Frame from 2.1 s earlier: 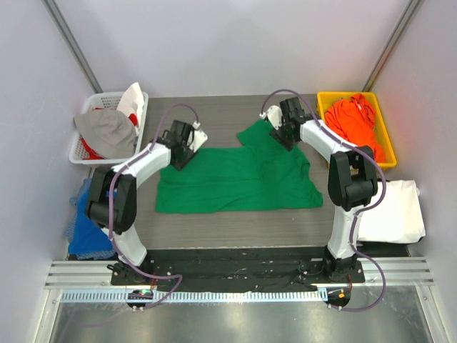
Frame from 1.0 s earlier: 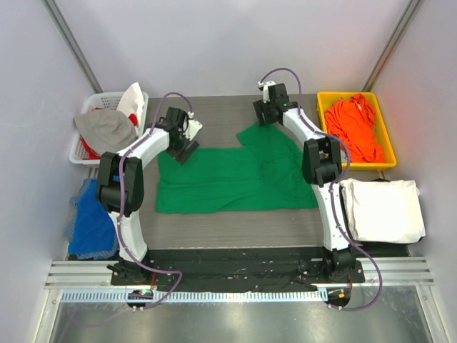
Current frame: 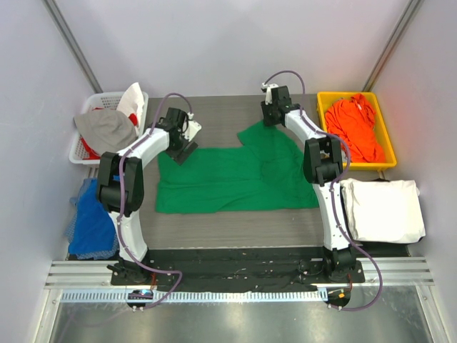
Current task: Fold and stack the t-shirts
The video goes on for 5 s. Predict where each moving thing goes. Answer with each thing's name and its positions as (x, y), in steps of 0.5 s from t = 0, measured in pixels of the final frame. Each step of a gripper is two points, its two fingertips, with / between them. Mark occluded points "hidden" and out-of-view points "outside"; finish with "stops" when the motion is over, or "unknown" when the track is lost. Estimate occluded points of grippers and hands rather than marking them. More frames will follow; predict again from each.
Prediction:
green t-shirt: (241, 176) (241, 176) (241, 176) (241, 176) (241, 177) (241, 177) (240, 181) (241, 188) stops
robot's left gripper: (165, 150)/(179, 162) (159, 148)/(173, 160) (156, 149)/(168, 157) (159, 149)/(167, 154) (165, 152)/(165, 152) (165, 155)/(165, 155) (166, 159)/(166, 160) (162, 174)/(162, 174) (162, 181)/(164, 183) (156, 178)/(173, 189) (156, 177)/(174, 187)
robot's right gripper: (264, 123)/(267, 122) (265, 123)/(265, 123) (267, 127)/(267, 127) (269, 131)/(269, 131) (271, 128)/(271, 128) (276, 126)/(276, 126) (284, 139)/(284, 139) (291, 162)/(291, 162) (292, 173)/(292, 173) (292, 181)/(292, 181) (294, 192)/(294, 192)

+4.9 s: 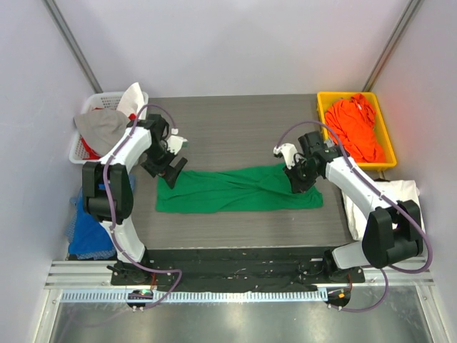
robot's right gripper: (294, 191)/(294, 191) (298, 199)/(299, 198) (294, 201)/(304, 191) (287, 193)/(297, 182) (274, 184)/(282, 176) (274, 183)/(277, 180) (273, 186)/(273, 186) (271, 197)/(271, 197) (268, 216)/(269, 213) (276, 209)/(279, 202) (289, 202)/(293, 192)

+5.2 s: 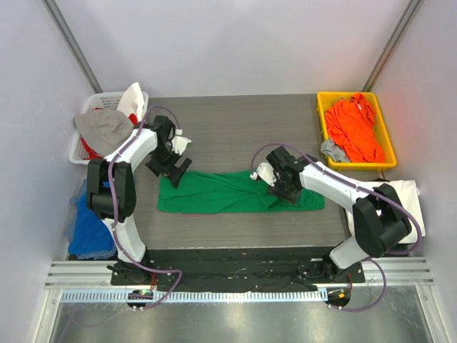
robot's right gripper: (291, 201)/(295, 191) (296, 195)/(296, 195) (299, 204)/(299, 204) (298, 218)/(300, 213) (296, 209)/(298, 202) (292, 197)/(295, 191) (292, 193)/(295, 187) (290, 200)/(293, 193) (284, 210)/(287, 202) (285, 217)/(290, 204) (284, 205)/(292, 188)

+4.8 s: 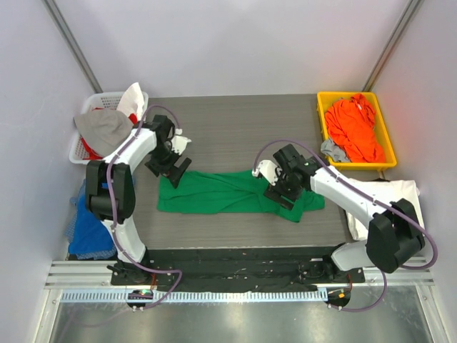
green t-shirt: (243, 192) (243, 192) (243, 192) (243, 191) (242, 190) (235, 183) (230, 176) (233, 178) (240, 178) (245, 175) (250, 172)
robot's left gripper: (159, 176)/(177, 187) (163, 172)/(180, 183) (167, 174)/(184, 188) (169, 177)/(184, 193) (169, 178)/(184, 195) (171, 178)/(185, 197) (180, 182)/(190, 203) (203, 192)/(208, 215) (229, 197)/(231, 220) (241, 196)/(243, 219) (249, 194)/(255, 217)
robot's right gripper: (283, 206)/(291, 190) (287, 202)/(299, 182) (288, 197)/(300, 177) (291, 192)/(303, 173) (290, 189)/(302, 170) (287, 170)/(298, 151) (275, 146)/(288, 129) (268, 136)/(281, 120) (265, 131)/(276, 114) (259, 124)/(270, 107) (255, 123)/(264, 105)

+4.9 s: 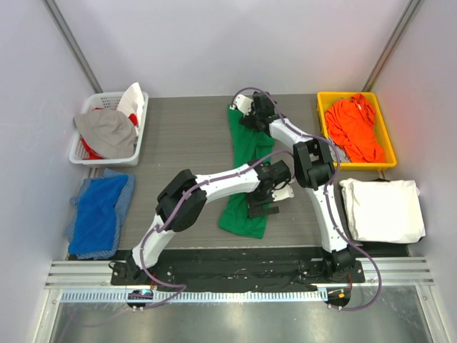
robot's left gripper: (247, 194)/(252, 217) (250, 193)/(258, 216) (239, 189)/(247, 212) (239, 177)/(249, 201) (206, 151)/(224, 171) (210, 179)/(225, 199) (205, 190)/(220, 204) (206, 200)/(220, 213) (209, 211)/(222, 223) (216, 222)/(227, 235) (217, 221)/(227, 233)
robot's right gripper: (256, 123)/(266, 105) (253, 123)/(263, 105) (260, 132)/(270, 113) (263, 127)/(274, 110) (280, 133)/(296, 115) (274, 194)/(283, 176) (272, 220)/(278, 201) (269, 232)/(273, 212) (264, 241)/(265, 221) (261, 242)/(260, 223) (258, 244)/(257, 226)

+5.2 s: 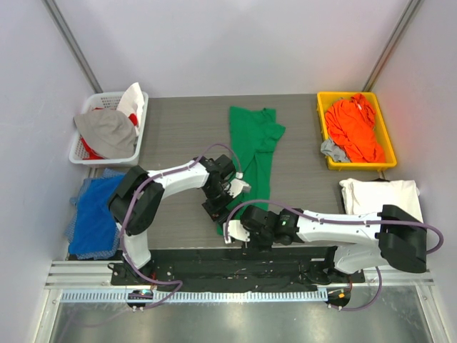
green t-shirt: (249, 171) (249, 171) (249, 171) (249, 171) (250, 165) (251, 156) (253, 153) (253, 152) (253, 150) stops
robot's left gripper: (215, 220)/(226, 231) (217, 221)/(225, 229) (224, 226)/(228, 231) (226, 229)/(226, 229) (223, 211)/(223, 211) (224, 193)/(224, 194) (232, 181)/(232, 182) (234, 169)/(234, 169) (235, 161)/(235, 162) (232, 158)/(235, 161) (229, 143)/(237, 150)
robot's right gripper: (258, 245)/(256, 227) (258, 244)/(256, 228) (258, 240)/(257, 230) (258, 235)/(258, 235) (256, 217)/(256, 217) (261, 193)/(261, 193) (266, 175)/(266, 175) (266, 164)/(266, 164) (265, 155)/(265, 155) (267, 154)/(267, 151) (267, 147)/(268, 143)

